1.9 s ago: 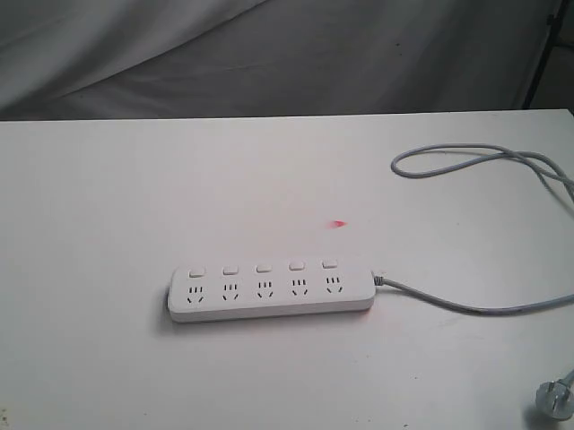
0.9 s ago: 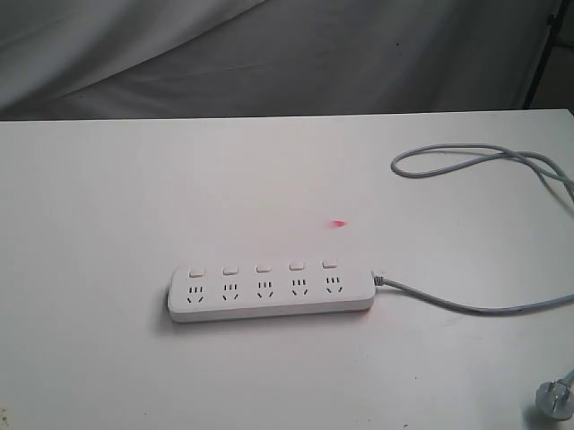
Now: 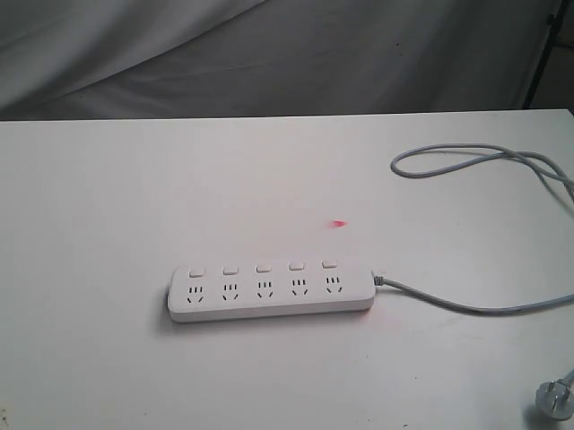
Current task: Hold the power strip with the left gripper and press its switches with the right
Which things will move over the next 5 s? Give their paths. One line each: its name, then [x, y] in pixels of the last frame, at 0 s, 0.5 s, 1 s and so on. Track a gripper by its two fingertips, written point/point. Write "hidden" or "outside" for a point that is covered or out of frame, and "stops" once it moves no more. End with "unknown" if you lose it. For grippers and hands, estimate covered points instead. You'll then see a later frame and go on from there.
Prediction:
left gripper: outside [74, 193]/[93, 156] [111, 225]/[122, 198] [148, 257]/[150, 241] [155, 262]/[155, 225] [168, 280]/[172, 223] [177, 293]/[182, 235] [180, 303]/[185, 245] [183, 313]/[187, 254] [185, 321]/[189, 261] [186, 323]/[191, 262]

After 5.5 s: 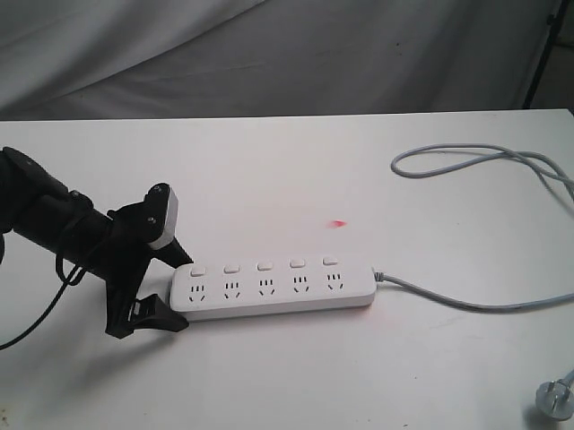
right gripper: outside outside outside outside outside outside outside [381, 226]/[378, 220] [310, 212]/[307, 206] [209, 162]/[208, 157] [217, 213]/[216, 209]

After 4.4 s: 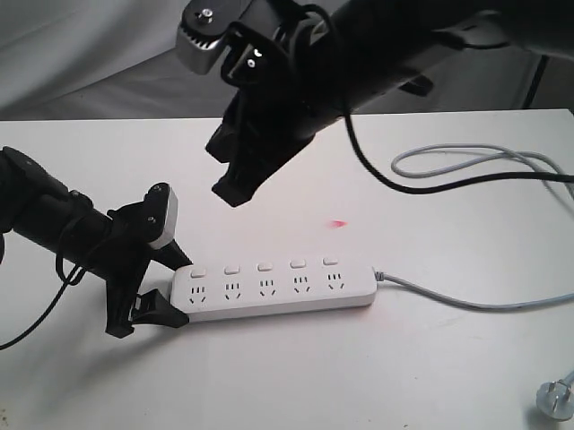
right gripper: [208, 151]/[206, 147] [215, 203]/[215, 199] [195, 239]/[195, 235] [182, 250]/[182, 247] [183, 257]/[183, 254] [183, 266]/[183, 263] [184, 268]/[184, 264] stops

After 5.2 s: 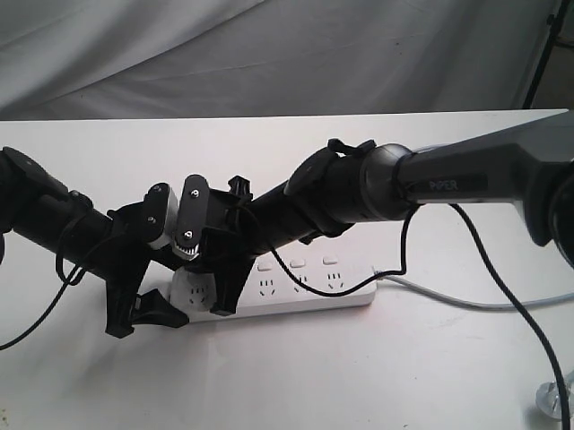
right gripper: [185, 271]/[185, 267] [180, 273]/[180, 270] [181, 271]/[181, 267] [209, 241]/[209, 237] [216, 249]/[216, 245] [220, 258]/[220, 254] [221, 265]/[221, 261] stops

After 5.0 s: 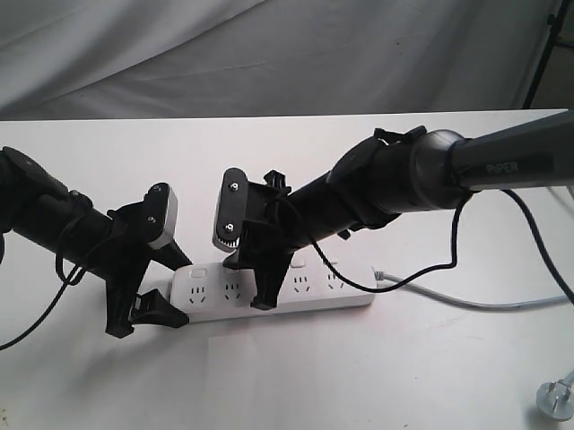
right gripper: [223, 266]/[223, 262] [251, 239]/[251, 236] [253, 254]/[253, 251] [254, 263]/[254, 260] [252, 263]/[252, 260] [252, 263]/[252, 260] [249, 250]/[249, 246] [245, 233]/[245, 229] [248, 222]/[248, 219] [279, 236]/[279, 233] [285, 250]/[285, 246]

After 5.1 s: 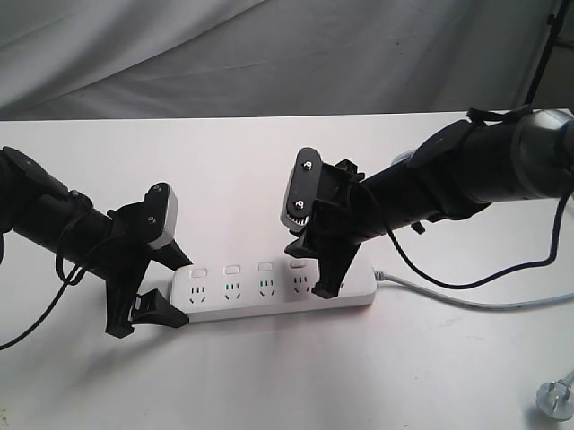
right gripper: [285, 253]/[285, 249] [287, 259]/[287, 255] [288, 260]/[288, 256] [284, 260]/[284, 257] [281, 261]/[281, 257] [281, 261]/[281, 257] [286, 262]/[286, 259] [288, 219]/[288, 216] [319, 236]/[319, 233] [323, 251]/[323, 247] [321, 255]/[321, 252]

